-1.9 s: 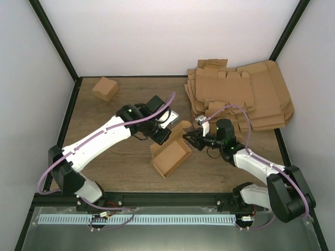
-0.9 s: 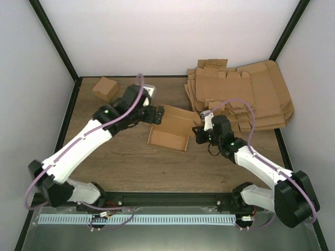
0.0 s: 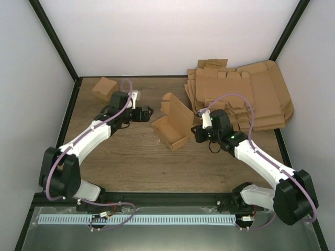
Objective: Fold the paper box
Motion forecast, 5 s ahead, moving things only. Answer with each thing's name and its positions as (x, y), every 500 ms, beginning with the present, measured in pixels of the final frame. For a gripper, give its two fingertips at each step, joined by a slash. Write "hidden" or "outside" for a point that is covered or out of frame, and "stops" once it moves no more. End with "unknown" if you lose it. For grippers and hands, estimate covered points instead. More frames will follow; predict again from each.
brown cardboard box with lid: (174, 123) (173, 125) (172, 125) (171, 125) (172, 126) (174, 130) (176, 134) (177, 136) (179, 136) stops
robot's left gripper: (137, 110)/(153, 111) (151, 107)/(162, 111) (156, 105)/(163, 108) (161, 109)/(163, 110) (161, 110)/(162, 110) (158, 119)/(159, 120) (158, 124)/(158, 124) (157, 129)/(158, 129) (157, 131)/(158, 131) stops
robot's right gripper: (192, 129)/(192, 129) (191, 131)/(192, 131) (190, 131)/(191, 131) (190, 130)/(190, 130) (192, 129)/(193, 129) (191, 127)/(193, 127) (188, 131)/(191, 131) (190, 136)/(192, 136) (192, 140)/(194, 139) (191, 139)/(200, 137) (193, 127)/(208, 125)

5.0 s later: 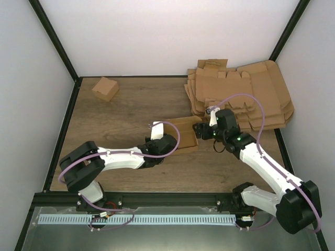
brown cardboard box with lid: (181, 136) (181, 136) (181, 136) (181, 136) (182, 137) (181, 138) (181, 140) (181, 143) (181, 145) (179, 147) (179, 148)
robot's left gripper: (159, 132)/(159, 132) (159, 132)/(159, 132) (159, 131)/(160, 131) (160, 131)/(160, 131) (161, 131)/(161, 131) (160, 131)/(161, 131) (161, 133)/(161, 133) (157, 137)/(162, 137) (150, 135)/(167, 135) (160, 118)/(175, 124) (174, 132)/(179, 139)
robot's right gripper: (193, 126)/(208, 124) (192, 126)/(204, 123) (194, 124)/(197, 123) (195, 126)/(197, 126) (196, 127)/(196, 127) (196, 129)/(196, 129) (196, 132)/(197, 132) (197, 135)/(198, 135) stops

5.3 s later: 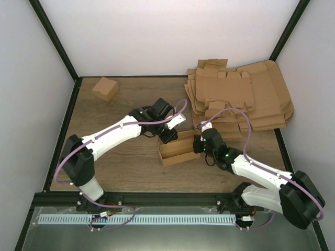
brown cardboard box with lid: (179, 149) (181, 152) (181, 152) (180, 152) (180, 152) (181, 152) (182, 151) (181, 150) (178, 150) (171, 149) (170, 148)
robot's left gripper: (174, 135)/(176, 138) (176, 144)/(177, 145) (178, 145)/(179, 147) (178, 146)/(179, 147) (177, 146)/(178, 147) (177, 146)/(178, 147) (178, 146)/(179, 147) (181, 148)/(182, 150) (178, 148)/(179, 149) (173, 149)/(177, 154) (173, 143)/(182, 151)
robot's right gripper: (194, 136)/(195, 136) (193, 140)/(196, 139) (193, 144)/(202, 143) (190, 148)/(202, 149) (192, 152)/(204, 153) (192, 160)/(197, 161) (191, 166)/(192, 166) (186, 160)/(187, 160) (183, 158)/(183, 158) (180, 157)/(181, 157) (182, 155)/(182, 155)

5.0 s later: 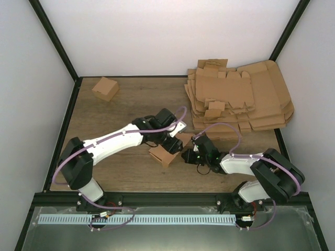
brown cardboard box with lid: (170, 147) (171, 147) (171, 147) (171, 148) (171, 148) (172, 149) (173, 149) (174, 150) (175, 151) (176, 152) (178, 153)
robot's left gripper: (173, 141)/(182, 149) (152, 124)/(163, 127) (153, 133)/(161, 134) (158, 138)/(163, 139) (160, 141)/(166, 141) (157, 141)/(166, 141) (160, 138)/(161, 138) (156, 143)/(157, 143) (163, 145)/(164, 145) (164, 147)/(165, 148) (165, 146)/(167, 146)
robot's right gripper: (182, 155)/(182, 155) (183, 155)/(183, 155) (180, 153)/(180, 153) (179, 154)/(180, 154) (179, 154)/(179, 154) (182, 155)/(182, 155) (183, 156)/(183, 156) (182, 155)/(183, 155) (181, 156)/(182, 156) (182, 157)/(183, 157) (188, 157)/(190, 157)

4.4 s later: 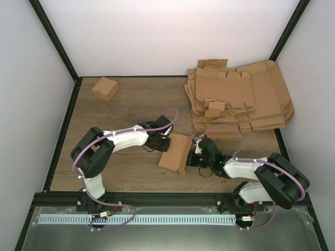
brown cardboard box with lid: (176, 152) (177, 153) (179, 153) (180, 153) (180, 153) (180, 155) (180, 154) (181, 154) (182, 156) (184, 160) (180, 161)
robot's left gripper: (165, 147)/(165, 148) (164, 147)/(166, 147) (163, 143)/(167, 144) (165, 136)/(172, 139) (175, 149)/(177, 150) (175, 151)/(178, 152) (171, 147)/(180, 152) (159, 161)/(169, 166) (161, 161)/(164, 162) (163, 153)/(166, 153) (157, 147)/(164, 148)
robot's right gripper: (182, 157)/(182, 157) (186, 156)/(187, 156) (199, 159)/(202, 160) (199, 143)/(204, 144) (188, 139)/(191, 139) (188, 146)/(191, 146) (185, 132)/(191, 132) (181, 129)/(188, 129) (180, 137)/(186, 137) (188, 147)/(195, 147) (188, 149)/(195, 149)

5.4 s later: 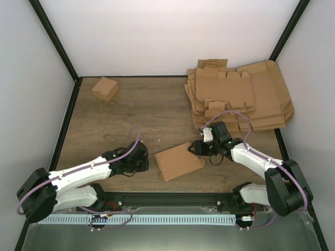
brown cardboard box with lid: (180, 161) (177, 162) (174, 156) (175, 149) (176, 149) (176, 148) (177, 148) (178, 147) (181, 145) (192, 137) (192, 136)
robot's left gripper: (147, 164)/(147, 164) (153, 158)/(154, 158) (161, 137)/(161, 137) (161, 123)/(163, 123) (151, 124)/(153, 124) (145, 130)/(148, 130) (146, 131)/(149, 131) (147, 131)/(149, 131) (148, 130)/(151, 130) (151, 135)/(153, 135) (168, 144)/(172, 144)
robot's right gripper: (188, 149)/(195, 150) (187, 153)/(193, 153) (187, 159)/(193, 160) (187, 158)/(196, 159) (186, 143)/(193, 143) (186, 135)/(192, 136) (185, 138)/(190, 139) (187, 139)/(191, 140) (190, 137)/(192, 138) (195, 138)/(196, 139) (193, 136)/(195, 137)

